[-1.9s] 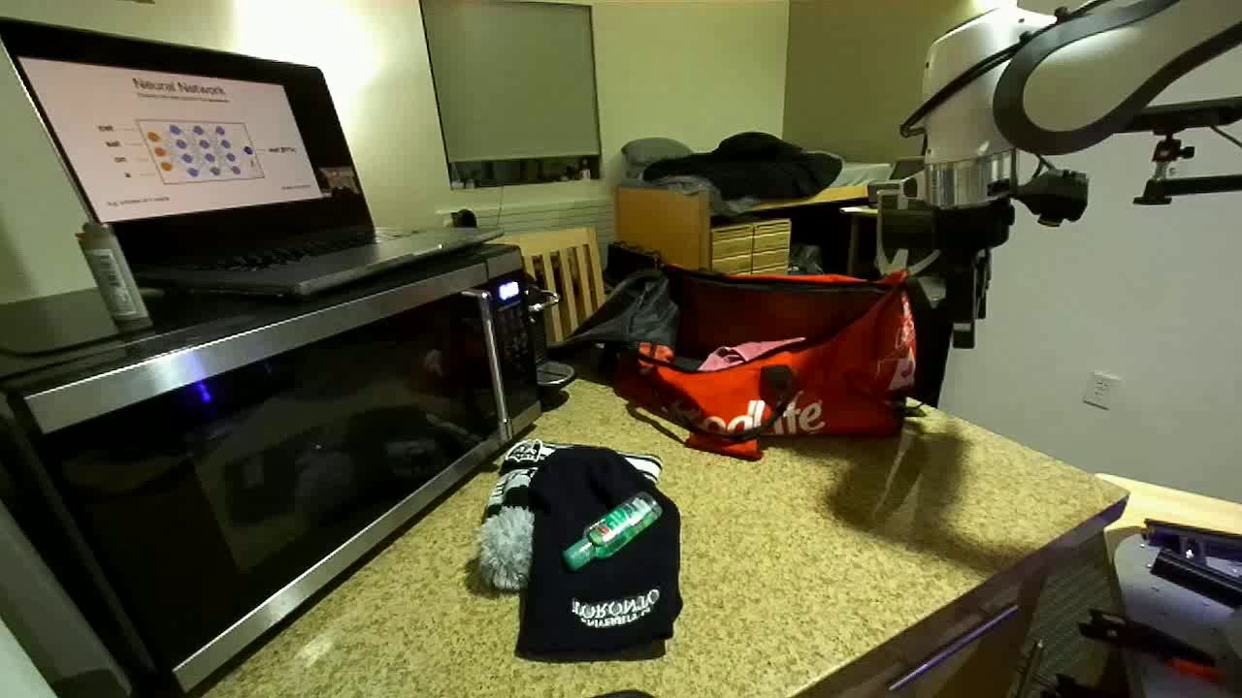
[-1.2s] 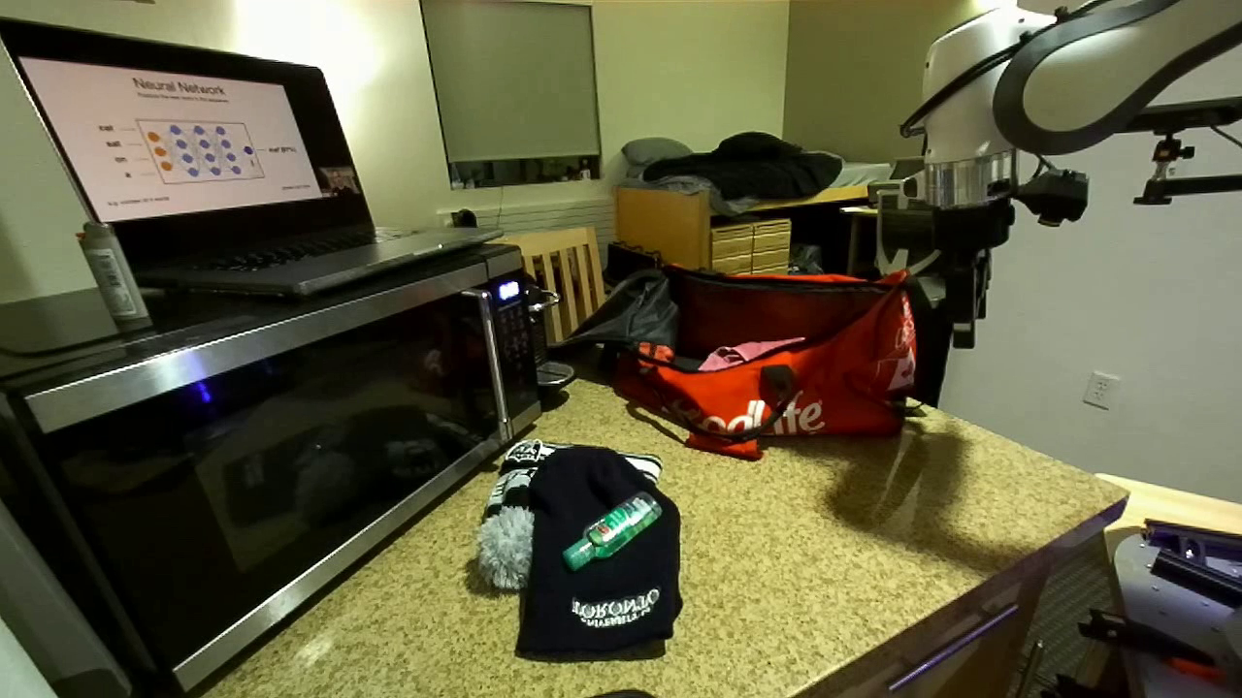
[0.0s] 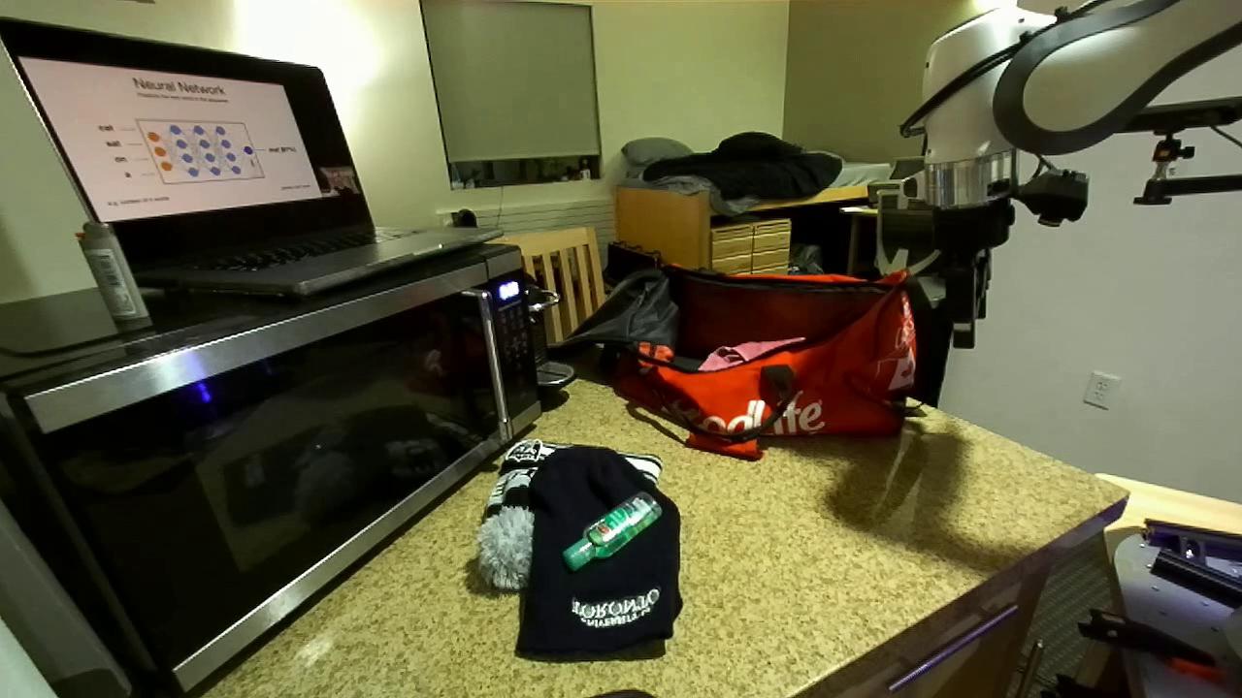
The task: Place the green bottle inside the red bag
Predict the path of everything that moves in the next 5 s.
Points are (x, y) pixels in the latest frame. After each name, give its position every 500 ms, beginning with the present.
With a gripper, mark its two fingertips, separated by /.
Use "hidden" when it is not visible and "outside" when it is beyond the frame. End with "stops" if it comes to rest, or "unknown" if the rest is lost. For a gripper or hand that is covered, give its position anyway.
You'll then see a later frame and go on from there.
gripper: (977, 319)/(964, 347) (976, 319)/(964, 346) (938, 314)/(929, 342) (868, 321)/(860, 351) (812, 333)/(803, 363) (767, 352)/(757, 382) (740, 375)/(733, 405) (736, 387)/(734, 419) (736, 387)/(734, 419) (699, 401)/(696, 435) (639, 431)/(644, 464)

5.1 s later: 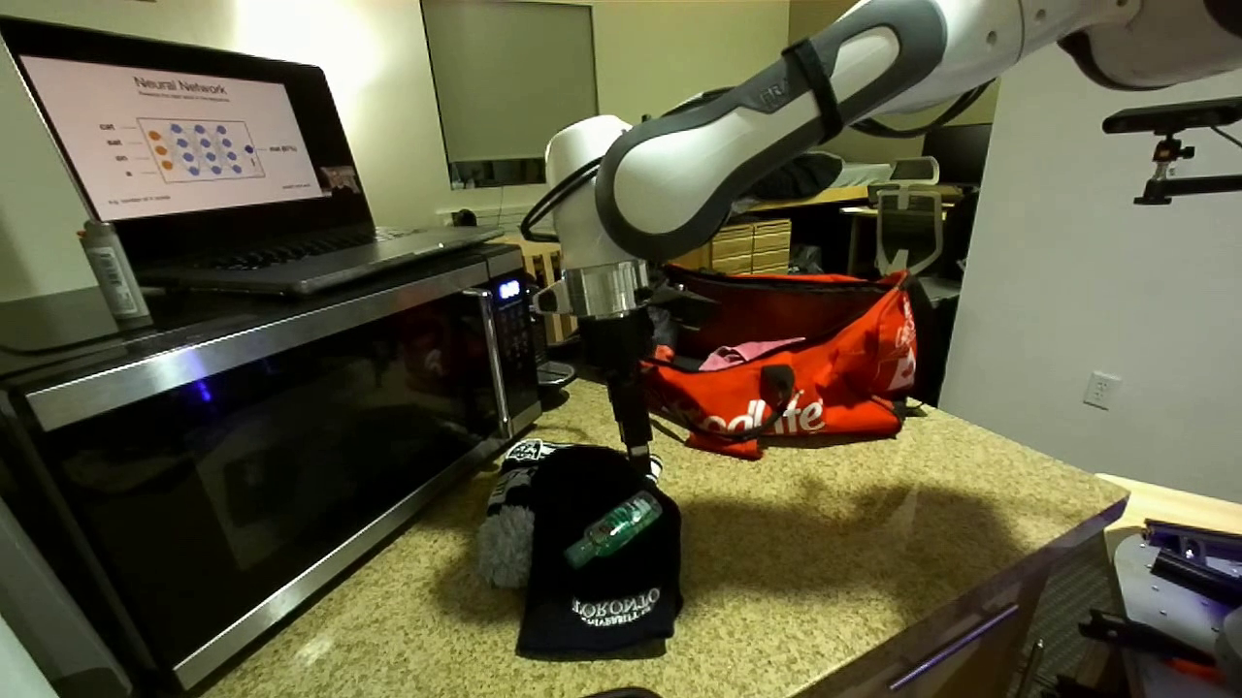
green bottle: (615, 529) (615, 529) (615, 529) (615, 529) (615, 529) (617, 531) (621, 535) (611, 506) (600, 469) (593, 414) (600, 383)
gripper: (631, 440)/(640, 472) (604, 458)/(623, 486) (602, 473)/(624, 500) (610, 481)/(633, 507) (612, 501)/(636, 530) (615, 516)/(637, 541) (621, 527)/(632, 540) (619, 522)/(629, 534) (604, 461)/(610, 472) (599, 409)/(599, 417) (608, 382)/(601, 389)

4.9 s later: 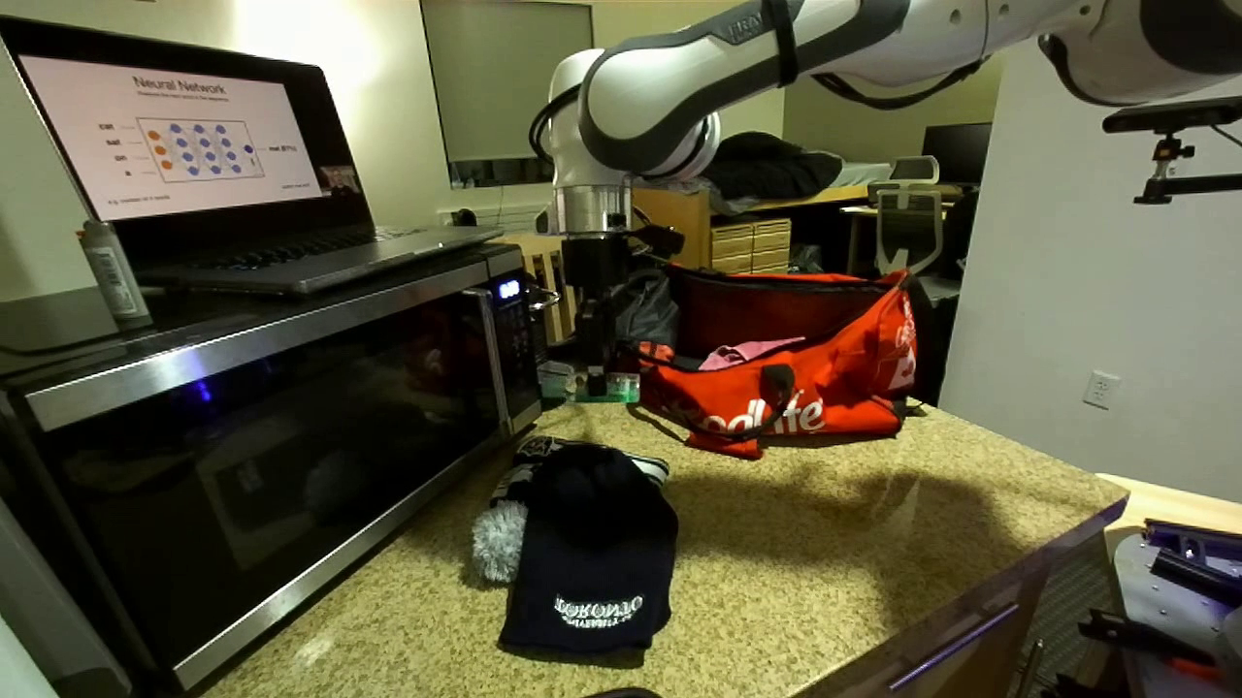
green bottle: (594, 388) (617, 369) (639, 352) (654, 345) (669, 337) (673, 335) (673, 323) (677, 304) (682, 290) (688, 285) (692, 329)
gripper: (603, 387)/(598, 394) (627, 369)/(618, 376) (649, 351)/(636, 356) (675, 335)/(660, 339) (684, 336)/(669, 339) (684, 337)/(669, 340) (684, 332)/(669, 336) (688, 306)/(671, 308) (694, 293)/(676, 294) (698, 287)/(680, 287) (708, 289)/(678, 289)

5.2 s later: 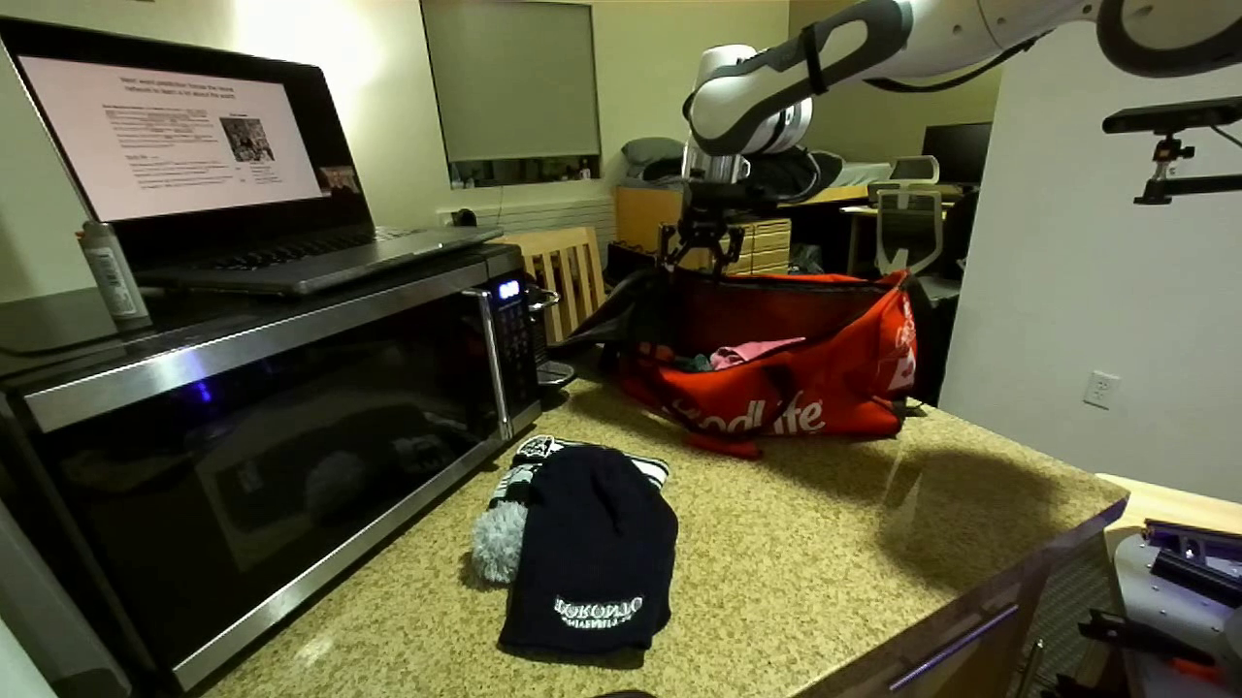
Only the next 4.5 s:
gripper: (714, 286)/(675, 286) (708, 269)/(660, 268) (704, 275)/(662, 278) (721, 287)/(689, 294) (728, 275)/(706, 283) (729, 276)/(707, 284) (721, 300)/(702, 310) (738, 308)/(722, 317) (741, 298)/(727, 309) (741, 275)/(729, 284)

